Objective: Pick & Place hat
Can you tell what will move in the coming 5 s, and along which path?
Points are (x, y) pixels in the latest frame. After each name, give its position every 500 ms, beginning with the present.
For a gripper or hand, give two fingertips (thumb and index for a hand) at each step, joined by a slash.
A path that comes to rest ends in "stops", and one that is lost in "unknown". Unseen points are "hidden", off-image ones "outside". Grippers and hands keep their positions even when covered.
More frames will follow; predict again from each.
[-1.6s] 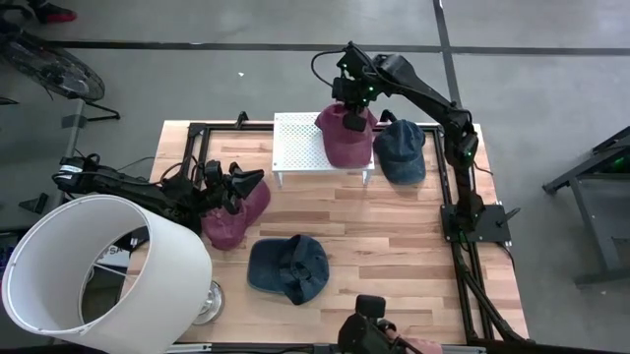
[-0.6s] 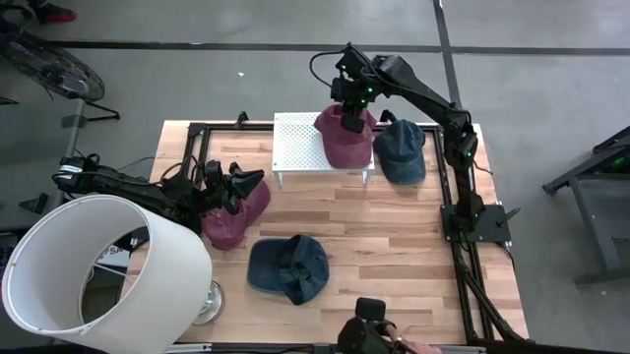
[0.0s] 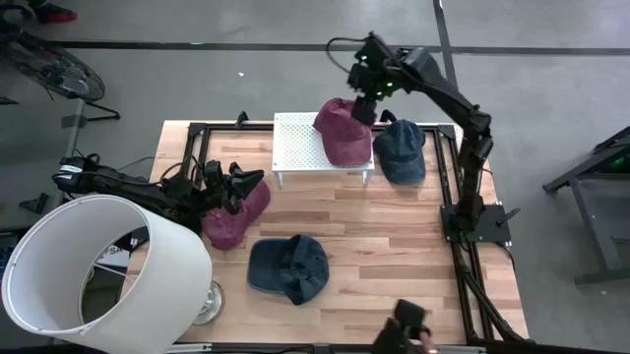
operator's hand: (421, 334)/(428, 342) (429, 327)/(439, 327) (436, 320)/(451, 312) (438, 312)/(457, 298) (443, 307)/(461, 298) (447, 305)/(466, 300) (448, 307)/(471, 300) (459, 323)/(481, 310) (472, 329)/(498, 305) (472, 327)/(504, 300) (467, 328)/(501, 304)
robot's right gripper: (357, 103)/(362, 92) (389, 82)/(397, 74) (390, 79)/(397, 71) (397, 88)/(405, 83) (401, 98)/(409, 92) (398, 105)/(401, 97) (401, 104)/(402, 97) (407, 124)/(408, 117) (413, 126)/(412, 118) (408, 124)/(407, 116) (405, 122)/(405, 114)

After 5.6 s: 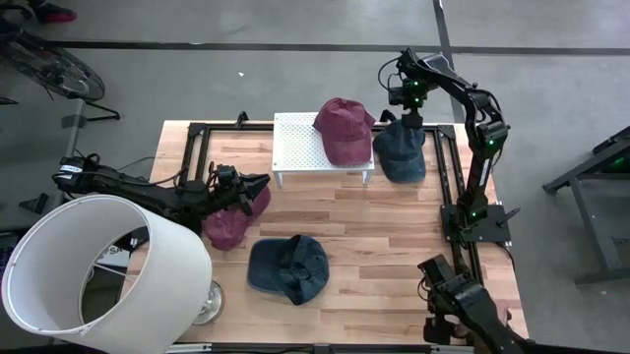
navy blue baseball cap: (400, 151) (400, 151) (400, 152) (400, 156) (393, 148) (396, 126) (405, 104) (410, 85) (399, 73) (383, 80) (366, 99)
operator's hand: (462, 329)/(497, 310) (459, 331)/(495, 307) (457, 333)/(491, 308) (453, 340)/(483, 315) (453, 348)/(479, 328) outside outside outside outside outside outside
robot's left gripper: (269, 177)/(270, 179) (269, 177)/(270, 179) (269, 177)/(270, 179) (269, 177)/(270, 179) (269, 177)/(270, 179) (268, 176)/(269, 178) (270, 179)/(271, 181) (270, 179)/(271, 181) (270, 179)/(271, 181) (270, 176)/(271, 179) (269, 162)/(274, 170)
robot's right gripper: (404, 125)/(404, 111) (404, 130)/(403, 117) (402, 128)/(401, 122) (404, 131)/(404, 130) (399, 128)/(399, 127) (397, 105)/(397, 103) (409, 84)/(409, 82) (420, 66)/(421, 65) (417, 53)/(418, 52) (405, 53)/(406, 51) (383, 74)/(384, 72)

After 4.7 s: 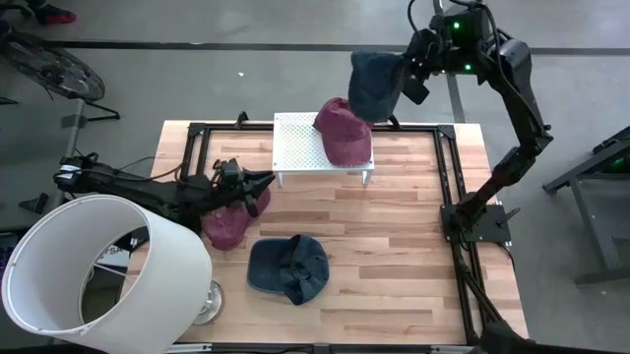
navy blue baseball cap: (376, 86) (357, 110) (346, 137) (338, 165) (330, 189) (323, 195) (317, 202) (311, 206) (308, 206) stops
robot's left gripper: (273, 172)/(275, 176) (268, 157)/(276, 167) (281, 150)/(290, 162) (293, 143)/(302, 157) (308, 159)/(315, 175) (309, 169)/(313, 185) (306, 174)/(309, 191) (307, 186)/(307, 203) (306, 190)/(305, 206) (306, 191)/(306, 206) (305, 197)/(305, 201)
robot's right gripper: (395, 62)/(396, 60) (376, 85)/(377, 84) (365, 105)/(365, 103) (350, 135)/(350, 134) (342, 169)/(342, 168) (334, 180)/(334, 179) (327, 187)/(327, 185) (318, 200)/(318, 198) (309, 202)/(310, 201) stops

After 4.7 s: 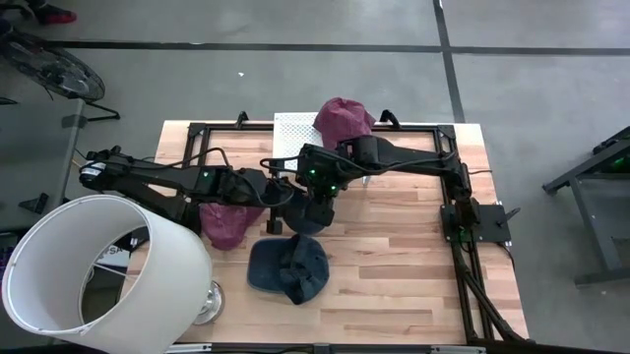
navy blue baseball cap: (307, 206) (306, 205) (306, 205) (309, 208) (312, 202) (312, 181) (309, 160) (305, 150) (302, 146) stops
robot's left gripper: (306, 193)/(306, 203) (304, 201)/(304, 202) (304, 202)/(304, 202) (305, 200)/(305, 200) (309, 191)/(309, 192) (306, 163)/(306, 163) (304, 140)/(304, 140) (301, 130)/(301, 130) (294, 124)/(294, 124) (297, 122)/(297, 122) (294, 118)/(294, 118)
robot's right gripper: (308, 201)/(309, 200) (308, 201)/(309, 200) (308, 206)/(309, 202) (315, 197)/(315, 193) (327, 177)/(328, 173) (350, 163)/(351, 159) (374, 157)/(375, 152) (382, 155)/(383, 150) (384, 150)/(384, 145) (385, 136)/(386, 131) (385, 110)/(387, 106)

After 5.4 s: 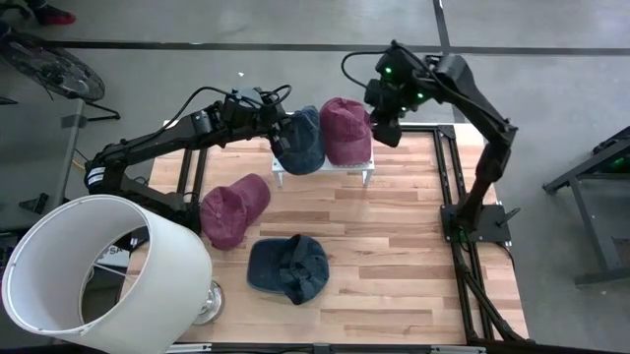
maroon baseball cap: (345, 131) (345, 131) (345, 133) (345, 135) (343, 138) (354, 143) (364, 150) (374, 157) (384, 164) stops
robot's left gripper: (293, 117)/(293, 118) (293, 118)/(293, 119) (296, 123)/(296, 123) (293, 117)/(293, 118) (290, 111)/(291, 111) (290, 111)/(290, 112) (289, 116)/(289, 116) (285, 107)/(285, 107) (284, 114)/(284, 114) stops
robot's right gripper: (369, 121)/(369, 119) (373, 120)/(373, 120) (377, 144)/(377, 144) (370, 151)/(370, 151) (362, 158)/(362, 158) (360, 145)/(360, 145) (364, 142)/(364, 142) (347, 148)/(347, 148) (344, 147)/(344, 147) (332, 151)/(331, 150) (321, 156)/(318, 145)

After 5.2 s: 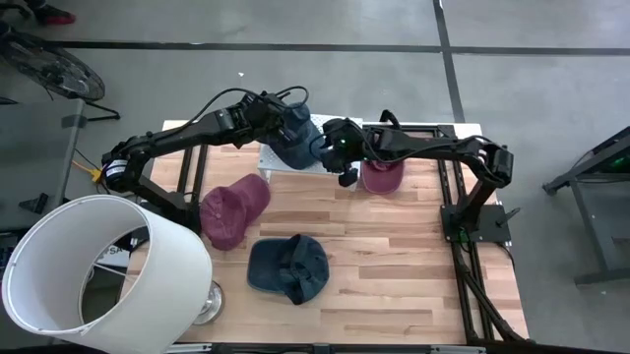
robot's left gripper: (281, 114)/(281, 114) (282, 115)/(282, 115) (282, 115)/(282, 115) (284, 105)/(284, 105) (287, 109)/(287, 109) (287, 110)/(288, 110) (288, 111)/(288, 111) (288, 112)/(288, 113) (288, 112)/(288, 113) (287, 103)/(292, 109) (277, 92)/(288, 102)
robot's right gripper: (323, 161)/(319, 149) (319, 156)/(317, 148) (315, 158)/(315, 158) (306, 166)/(306, 166) (320, 159)/(320, 156) (319, 159)/(319, 149) (315, 158)/(314, 149) (316, 154)/(316, 151) (314, 157)/(314, 157) stops

